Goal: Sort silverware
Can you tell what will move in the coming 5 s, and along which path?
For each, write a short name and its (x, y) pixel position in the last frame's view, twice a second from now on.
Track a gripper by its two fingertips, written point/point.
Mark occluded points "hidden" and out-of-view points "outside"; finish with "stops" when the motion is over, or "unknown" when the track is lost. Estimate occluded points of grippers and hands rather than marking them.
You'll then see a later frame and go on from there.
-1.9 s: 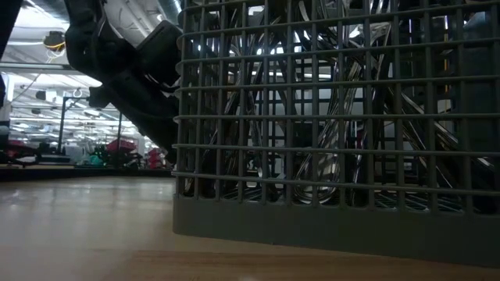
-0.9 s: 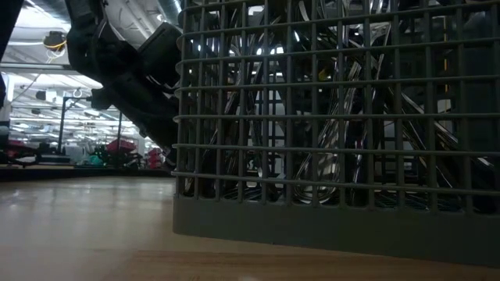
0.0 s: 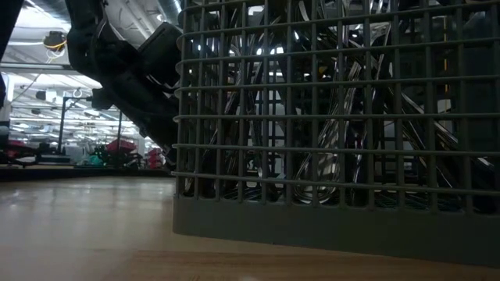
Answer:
robot's left gripper: (227, 189)/(227, 189) (228, 189)/(228, 189) (228, 189)/(228, 189) (228, 190)/(228, 190) (227, 190)/(227, 190) (227, 190)/(227, 190) (235, 183)/(235, 183) (237, 180)/(237, 180) (239, 177)/(239, 177) (241, 143)/(241, 143) (224, 160)/(224, 160)
robot's right gripper: (295, 170)/(289, 168) (289, 182)/(282, 179) (284, 192)/(278, 187) (274, 177)/(266, 171) (274, 176)/(266, 169) (278, 188)/(270, 182) (286, 191)/(283, 190) (282, 189)/(282, 189) (259, 177)/(258, 177) (240, 154)/(240, 154) (254, 129)/(253, 129)

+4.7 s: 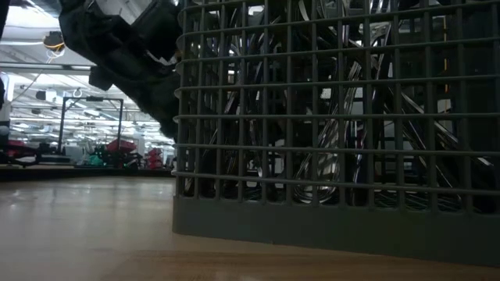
silver metal utensil: hidden hidden hidden hidden hidden hidden hidden hidden (139, 188) (123, 189) (120, 189)
robot's left gripper: (232, 155)/(232, 155) (207, 177)/(207, 177) (191, 190)/(191, 190) (197, 185)/(197, 185) (225, 164)/(225, 163) (222, 180)/(221, 181) (207, 193)/(207, 195) (181, 198)/(180, 198) (100, 185)/(98, 185) (109, 181)/(106, 181) (165, 158)/(163, 155)
robot's right gripper: (239, 147)/(238, 147) (257, 113)/(256, 113) (280, 83)/(279, 83) (327, 84)/(326, 85) (347, 27)/(346, 27) (363, 9)/(362, 10) (373, 1)/(372, 2) (385, 31)/(385, 32) (383, 43)/(382, 44) (378, 38)/(378, 39) (379, 38)/(378, 39)

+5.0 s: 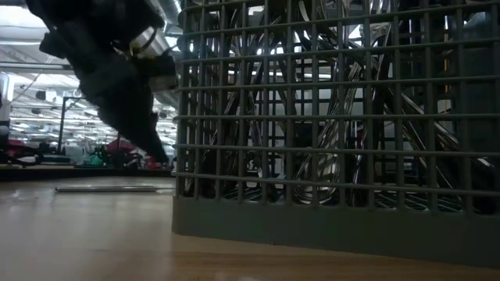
silver metal utensil: (120, 189) (120, 189) (125, 188) (120, 188) (118, 188) (136, 180) (166, 165) (190, 152) hidden hidden hidden
robot's left gripper: (165, 158)/(163, 155) (154, 191)/(152, 193) (151, 199)/(150, 199) (153, 187)/(153, 187) (153, 186)/(153, 186) (165, 178)/(166, 177) (197, 161)/(198, 160) (226, 135)/(227, 132) (239, 113)/(240, 109) (248, 92)/(248, 87) (247, 92)/(248, 88)
robot's right gripper: (379, 38)/(378, 39) (379, 38)/(378, 39) (379, 38)/(378, 39) (379, 38)/(378, 39) (381, 35)/(380, 36) (376, 47)/(375, 49) (374, 57)/(373, 58) (360, 44)/(359, 45) (346, 21)/(339, 27) (311, 36)/(302, 32) (294, 58)/(285, 49)

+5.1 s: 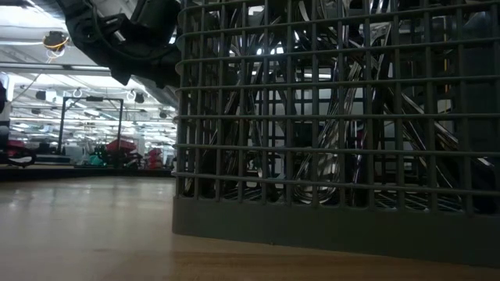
robot's left gripper: (247, 92)/(248, 88) (247, 92)/(248, 87) (247, 93)/(247, 88) (247, 93)/(247, 88) (247, 93)/(247, 88) (247, 93)/(247, 88) (247, 93)/(247, 88) (250, 61)/(250, 57) (240, 48)/(240, 45) (238, 60)/(237, 57) (238, 59)/(237, 56)
robot's right gripper: (293, 60)/(285, 51) (289, 63)/(281, 53) (286, 67)/(279, 56) (288, 69)/(280, 58) (286, 67)/(281, 59) (285, 66)/(284, 64) (291, 74)/(291, 73) (292, 74)/(292, 74) (314, 47)/(314, 47) outside outside

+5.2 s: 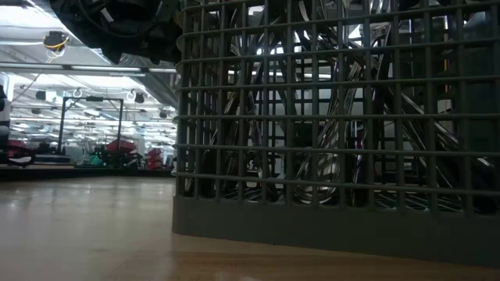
robot's left gripper: (238, 59)/(237, 56) (237, 62)/(236, 59) (235, 68)/(234, 65) (232, 75)/(232, 72) (229, 83)/(228, 80) (228, 85)/(227, 82) (228, 85)/(227, 82) (230, 77)/(230, 74) (200, 20)/(198, 16) (157, 17)/(155, 14) (155, 42)/(153, 39)

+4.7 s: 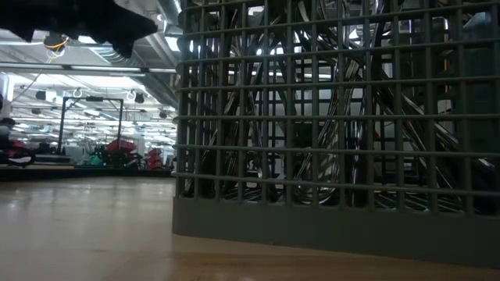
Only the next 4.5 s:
robot's left gripper: (157, 29)/(155, 26) (153, 43)/(151, 41) (154, 51)/(153, 49) (153, 68)/(152, 66) (148, 98)/(147, 96) (147, 102)/(146, 101) (135, 131)/(135, 129) (134, 133)/(134, 130) (136, 129)/(135, 128) (144, 112)/(143, 110)
robot's right gripper: outside outside (421, 14)/(416, 20) (418, 29)/(412, 35) (410, 47)/(405, 51) (394, 51)/(391, 55) (390, 73)/(387, 76) (392, 68)/(388, 71) (394, 77)/(390, 79) (398, 95)/(394, 97)

